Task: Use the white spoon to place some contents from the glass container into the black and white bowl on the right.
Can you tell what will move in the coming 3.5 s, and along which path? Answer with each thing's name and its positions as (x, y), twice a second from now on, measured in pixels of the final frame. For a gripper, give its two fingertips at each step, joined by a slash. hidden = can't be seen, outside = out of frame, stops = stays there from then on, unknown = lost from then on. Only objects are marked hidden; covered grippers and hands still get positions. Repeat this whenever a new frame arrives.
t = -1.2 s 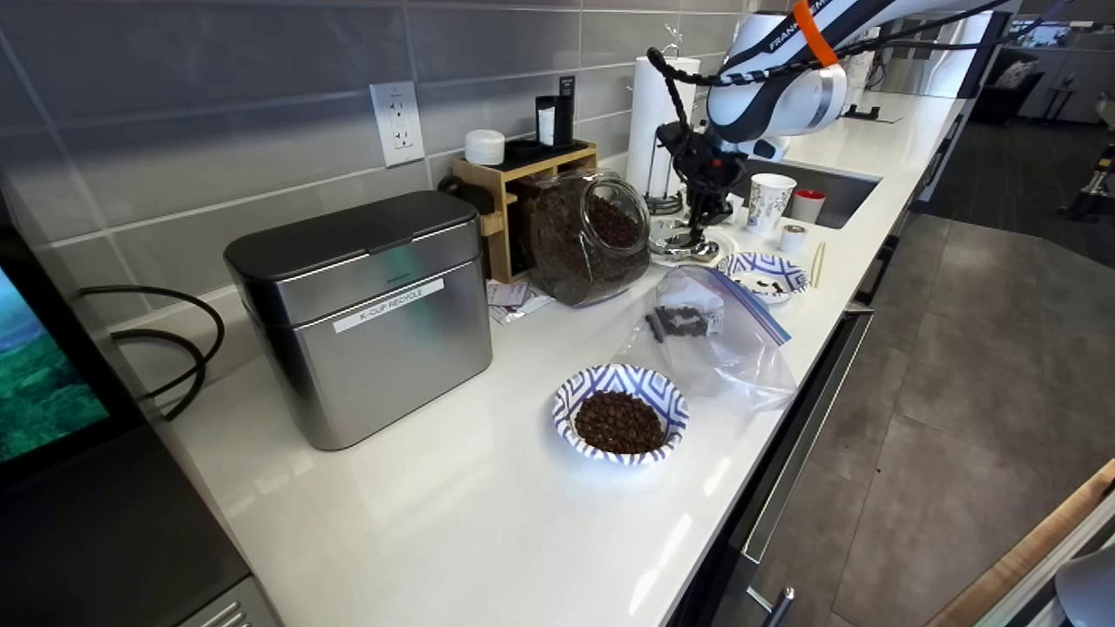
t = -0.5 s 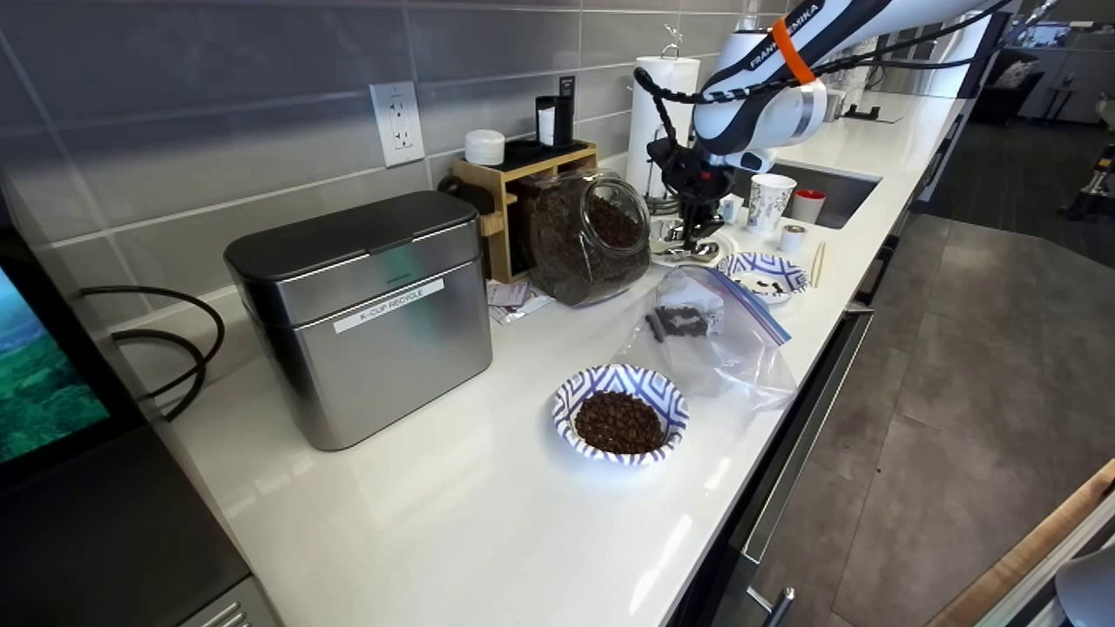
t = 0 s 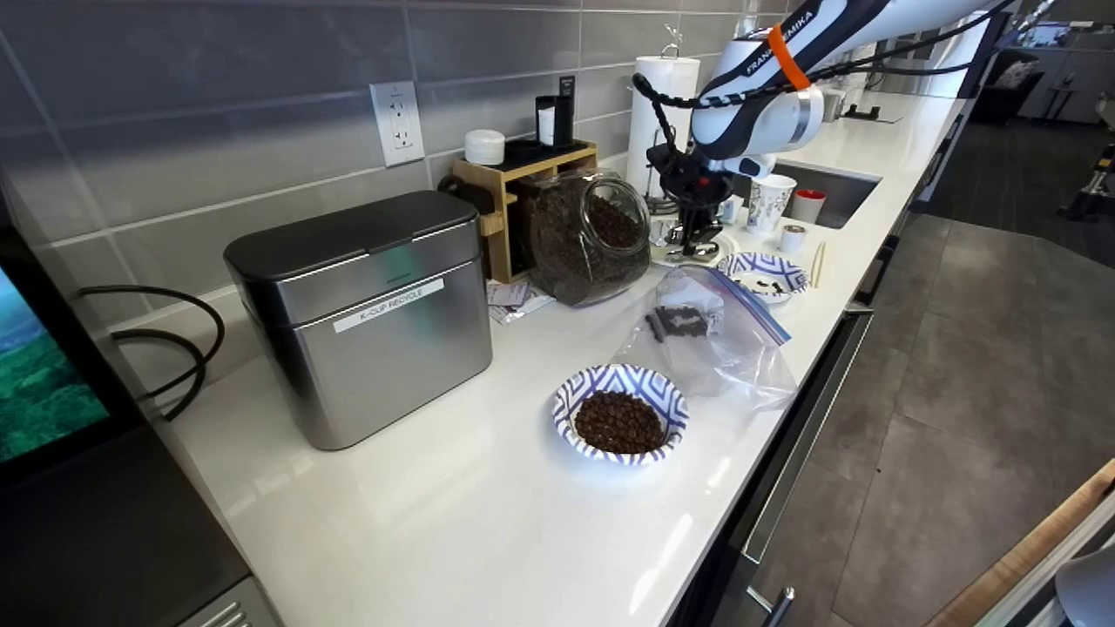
gripper: (687, 254)/(684, 250) (692, 256)/(683, 244) (701, 252)/(682, 228) (719, 244)/(701, 222) (721, 220)/(696, 190) (728, 205)/(691, 177) (780, 201)/(733, 185) (791, 187)/(741, 180)

